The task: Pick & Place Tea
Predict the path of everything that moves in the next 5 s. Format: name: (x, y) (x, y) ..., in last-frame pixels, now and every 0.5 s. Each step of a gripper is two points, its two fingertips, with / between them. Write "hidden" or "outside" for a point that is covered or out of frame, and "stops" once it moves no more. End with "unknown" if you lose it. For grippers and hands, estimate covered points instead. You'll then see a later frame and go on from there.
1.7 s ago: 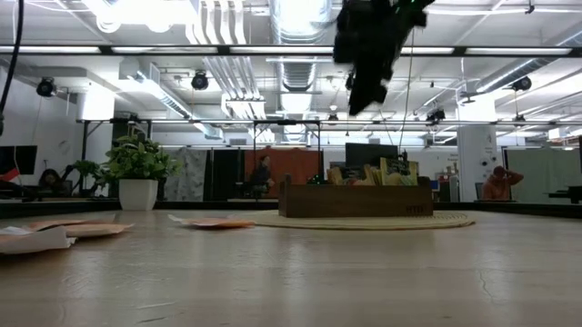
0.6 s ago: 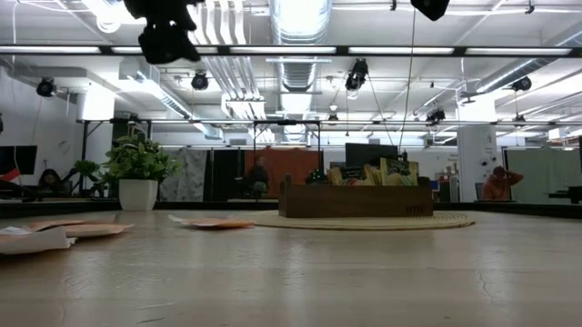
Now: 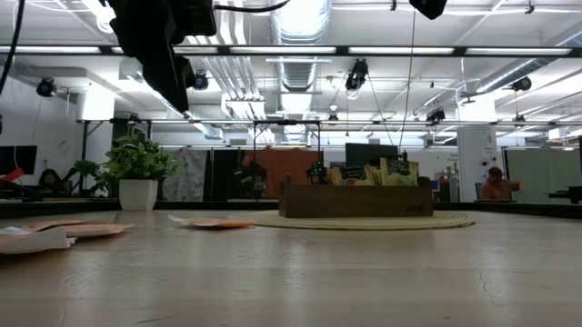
orange and white Tazo tea packet: (212, 223) (212, 223) (212, 223) (212, 223) (212, 223) (216, 222) (242, 133) (258, 79) hidden hidden hidden
robot's left gripper: (184, 106)/(175, 87) (189, 70)/(185, 49) (203, 124)/(192, 115) (202, 189)/(183, 192) (214, 196)/(194, 199) (214, 223)/(195, 228) (216, 204)/(215, 204) outside outside outside outside
robot's right gripper: outside outside/(361, 17) outside/(352, 7) outside/(352, 8) outside/(352, 9) outside/(352, 9) outside/(352, 9) outside outside outside outside

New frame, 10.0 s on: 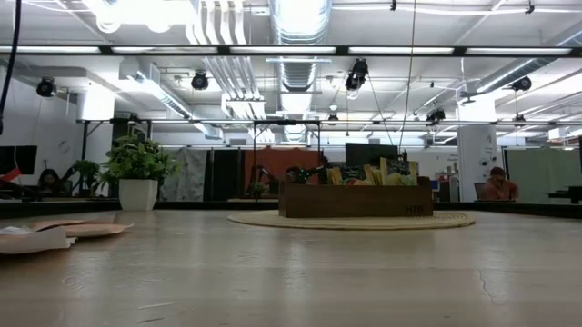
orange and white Tazo tea packet: hidden hidden (304, 14) (311, 79) (310, 82) (309, 52) (314, 40) (314, 34) (310, 27) stops
robot's left gripper: outside outside outside outside outside outside outside (308, 20)/(312, 2) (308, 32)/(312, 17) (306, 28)/(309, 20) (313, 18)/(315, 12)
robot's right gripper: outside outside (320, 6)/(320, 6) (327, 80)/(327, 80) (323, 91)/(323, 91) (329, 34)/(329, 34) (336, 39)/(336, 39) (336, 30)/(336, 30) (331, 21)/(331, 21) stops

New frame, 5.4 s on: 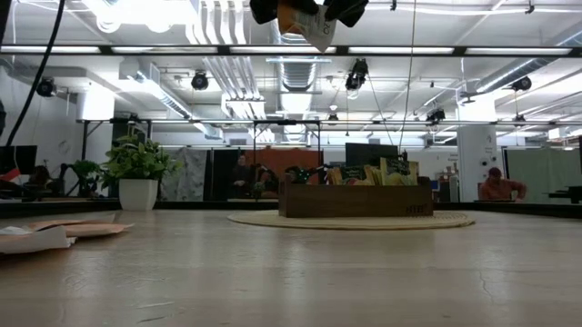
orange and white Tazo tea packet: (307, 25) (301, 28) (310, 47) (307, 75) (306, 115) (309, 147) (308, 161) (309, 165) (311, 167) (313, 183) (313, 183)
robot's left gripper: (313, 14)/(314, 12) (307, 18)/(307, 18) (321, 24)/(321, 24) (306, 64)/(306, 64) (309, 103)/(309, 103) (314, 137)/(314, 137) (312, 151)/(312, 151) (311, 151)/(311, 151) (315, 153)/(315, 153) (315, 158)/(321, 152) (310, 111)/(316, 103)
robot's right gripper: (329, 19)/(329, 19) (331, 1)/(331, 2) outside outside outside outside outside outside outside outside outside

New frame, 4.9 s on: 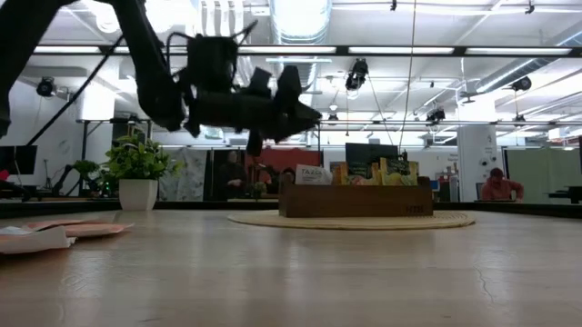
robot's left gripper: (315, 123)/(321, 116) (280, 81)/(284, 72) (246, 41)/(247, 27) outside (115, 59)/(99, 41) (96, 99)/(82, 85) (89, 106)/(75, 94) (77, 114)/(61, 103) (17, 172)/outside (42, 208)/(10, 215) (49, 225)/(17, 235)
robot's right gripper: outside (360, 3)/(356, 16) (348, 22)/(346, 38) (350, 20)/(347, 37) (348, 14)/(345, 32) (338, 3)/(333, 24) (315, 3)/(310, 25) outside/(311, 19) stops

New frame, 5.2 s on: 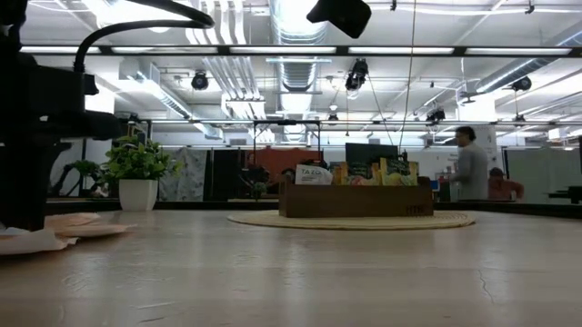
orange and white tea packet: (56, 221) (60, 225) (60, 225) (60, 225) (60, 225) (60, 224) (68, 206) (130, 116) hidden hidden hidden
robot's left gripper: (36, 229)/(26, 232) (41, 221)/(41, 221) (46, 201)/(29, 205) (81, 200)/(29, 216) (97, 208)/(45, 221) (93, 221)/(42, 231) (68, 220)/(61, 221) (126, 118)/(126, 118) outside outside outside
robot's right gripper: outside/(312, 18) outside/(311, 21) outside/(310, 21) outside/(310, 20) outside/(310, 20) outside/(310, 20) (312, 1)/(310, 23) outside/(305, 10) outside outside outside

